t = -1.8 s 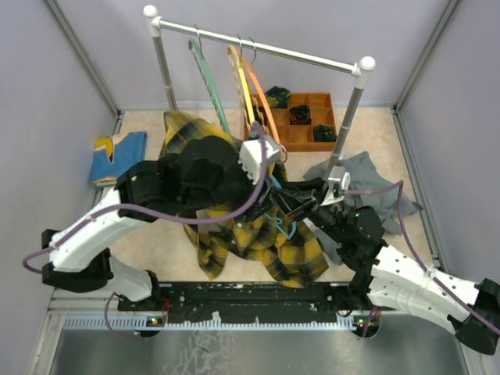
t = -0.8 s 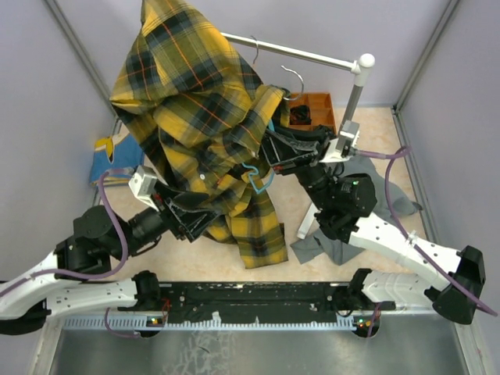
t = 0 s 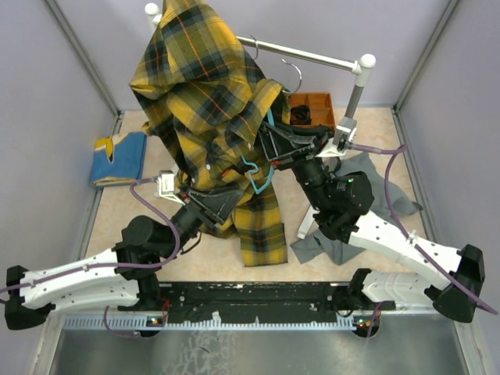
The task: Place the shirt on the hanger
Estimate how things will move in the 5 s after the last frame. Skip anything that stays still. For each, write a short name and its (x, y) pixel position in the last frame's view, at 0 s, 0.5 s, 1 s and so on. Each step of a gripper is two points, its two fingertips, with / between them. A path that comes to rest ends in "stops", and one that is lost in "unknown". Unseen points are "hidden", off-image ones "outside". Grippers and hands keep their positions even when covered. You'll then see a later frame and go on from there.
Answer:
yellow plaid shirt: (212, 125) (216, 121) (219, 120) (219, 120) (219, 120) (220, 121) (221, 122) (224, 123) (230, 124) (227, 130) (223, 137)
blue hanger: (244, 103) (250, 100) (255, 99) (255, 99) (255, 99) (256, 102) (257, 104) (259, 105) (264, 102) (256, 103) (246, 111)
robot's left gripper: (238, 188)/(243, 190) (246, 180)/(252, 182) (248, 177)/(250, 178) (248, 175)/(251, 177) (251, 175)/(254, 177) (250, 174)/(252, 175) (257, 173)/(260, 175) (259, 169)/(259, 169) (266, 189)/(266, 189) (272, 202)/(272, 202) (260, 212)/(260, 212)
robot's right gripper: (258, 117)/(260, 116) (264, 116)/(265, 115) (268, 116)/(269, 114) (269, 116)/(271, 114) (269, 116)/(270, 115) (270, 119)/(271, 117) (270, 121)/(272, 119) (273, 122)/(275, 120) (278, 117)/(280, 116) (272, 117)/(274, 116) (263, 124)/(265, 123)

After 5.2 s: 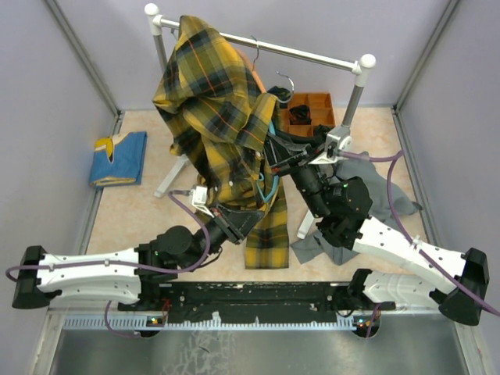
yellow plaid shirt: (223, 139) (229, 148) (232, 157) (239, 174) (261, 202) (281, 218) (289, 224) (290, 226) (291, 228) (293, 230) (296, 233)
blue hanger: (243, 114) (249, 126) (251, 141) (255, 159) (274, 187) (290, 201) (296, 208) (297, 213) (299, 219) (306, 225) (313, 234)
green hanger: (201, 73) (202, 75) (205, 78) (209, 82) (212, 88) (212, 91) (211, 92) (209, 93) (207, 93) stops
yellow hanger: hidden (219, 80) (219, 82) (219, 86) (220, 90) (219, 92) (217, 93) (216, 94) (214, 95) stops
orange hanger: (259, 92) (259, 93) (259, 95) (260, 99) (258, 104) (256, 106) (255, 107) (253, 107) stops
robot's left gripper: (264, 214)/(264, 214) (288, 224)/(288, 224) (289, 229)/(289, 229) (287, 224)/(287, 224) (257, 217)/(266, 236) (192, 210)/(213, 229) (225, 220)/(251, 240) (225, 229)/(227, 230) (193, 216)/(193, 216) (183, 217)/(199, 220) (237, 209)/(254, 236)
robot's right gripper: (262, 125)/(264, 123) (262, 133)/(265, 131) (276, 149)/(278, 147) (276, 168)/(278, 166) (290, 193)/(291, 190) (312, 210)/(314, 208) (310, 210)/(311, 208) (311, 216)/(312, 213) (317, 225)/(318, 222) (329, 229)/(330, 226) (327, 239)/(328, 236)

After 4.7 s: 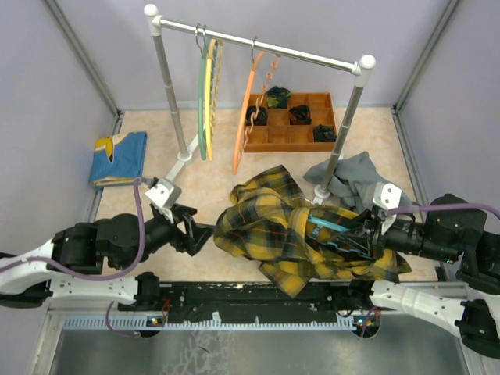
yellow plaid shirt: (295, 231) (297, 234) (295, 235) (291, 236) (289, 234) (291, 232) (293, 231) (301, 228) (308, 224) (311, 220) (307, 222)
blue hanger: (311, 227) (314, 238) (312, 236) (308, 226) (301, 209) (297, 200) (298, 199) (308, 198) (328, 191) (340, 184) (339, 186)
robot's left gripper: (198, 211)/(217, 227) (261, 214)/(273, 245) (277, 246)/(277, 247) (269, 230)/(270, 233) (262, 212)/(263, 214) (266, 210)/(268, 212) (270, 210)/(272, 212) (267, 205)/(279, 217) (234, 202)/(260, 218) (232, 215)/(245, 222) (224, 215)/(224, 215)
robot's right gripper: (332, 231)/(333, 228) (326, 246)/(326, 242) (327, 251)/(327, 247) (333, 227)/(337, 214) (302, 177)/(313, 168) (283, 173)/(291, 166) (280, 171)/(286, 167) (289, 168)/(289, 168) (318, 151)/(318, 151) (334, 141)/(335, 140) (343, 144)/(344, 144)

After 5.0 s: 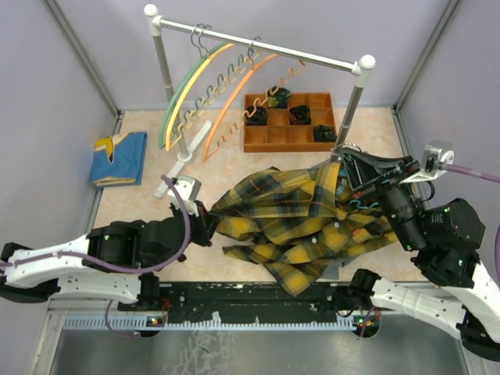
yellow plaid shirt: (306, 223) (303, 225) (314, 219) (316, 222) (312, 223) (306, 224) (300, 225) (304, 225) (297, 234) (291, 237) (287, 237)
blue hanger: (338, 187) (335, 189) (348, 186) (342, 191) (337, 192) (330, 194) (323, 196) (326, 200) (316, 220) (308, 235) (303, 239)
robot's left gripper: (220, 215)/(220, 215) (211, 216)/(211, 216) (197, 210)/(215, 217) (232, 190)/(252, 204) (231, 185)/(235, 188) (224, 183)/(224, 183) (208, 184)/(208, 184) (200, 187)/(221, 210) (264, 209)/(274, 243) (277, 235)/(281, 259) (289, 254)/(289, 255)
robot's right gripper: (344, 146)/(344, 146) (341, 152)/(341, 152) (358, 149)/(358, 148) (344, 152)/(344, 152) (338, 154)/(338, 154) (335, 162)/(335, 162) (335, 170)/(335, 169) (339, 170)/(339, 170) (319, 202)/(319, 201) (305, 227)/(305, 226) (305, 232)/(305, 232)

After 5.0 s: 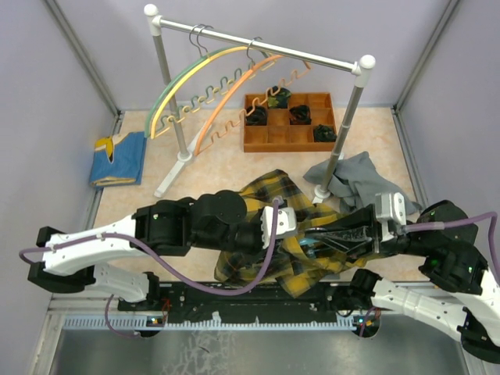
yellow plaid shirt: (287, 237) (280, 233) (277, 232) (273, 231) (271, 228) (265, 221) (253, 203) (244, 185) (236, 183) (234, 192) (236, 203)
blue hanger: (302, 239) (282, 212) (276, 206) (272, 200) (268, 197) (259, 190) (251, 161) (237, 142) (229, 141) (223, 155) (218, 165)
robot's left gripper: (289, 253)/(289, 255) (256, 219)/(258, 222) (254, 215)/(256, 218) (253, 215)/(255, 219) (252, 217)/(254, 220) (245, 206)/(248, 209) (240, 174)/(243, 177) (172, 129)/(175, 132) (191, 145)/(193, 149) (195, 177)/(196, 182) (190, 183)/(191, 188)
robot's right gripper: (305, 231)/(305, 230) (341, 192)/(353, 180) (312, 179)/(329, 168) (312, 180)/(319, 174) (329, 161)/(329, 161) (334, 167)/(335, 166) (313, 191)/(321, 176) (315, 192)/(334, 179) (293, 178)/(316, 171) (341, 160)/(341, 160) (384, 162)/(384, 162)

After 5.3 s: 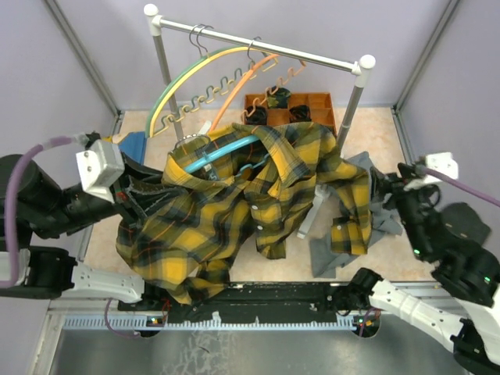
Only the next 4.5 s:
yellow plaid shirt: (234, 204) (246, 219) (256, 223) (260, 224) (261, 225) (261, 227) (258, 241) (260, 244) stops
blue hanger: (215, 164) (240, 170) (252, 175) (259, 177) (259, 177) (259, 182) (257, 209) (267, 237) (274, 244) (286, 228)
robot's left gripper: (190, 181)/(191, 185) (223, 184)/(226, 188) (240, 185)/(243, 188) (248, 188)/(250, 191) (252, 194)/(254, 197) (245, 187)/(248, 191) (241, 220)/(243, 224) (244, 249)/(244, 254) (252, 253)/(252, 257) (251, 217)/(255, 237)
robot's right gripper: (373, 166)/(397, 162) (335, 171)/(361, 154) (297, 175)/(318, 158) (300, 165)/(301, 165) (332, 152)/(332, 152) (289, 198)/(296, 188) (328, 221)/(341, 193) (332, 256)/(337, 224) (305, 266)/(303, 239) (309, 240)/(310, 236)

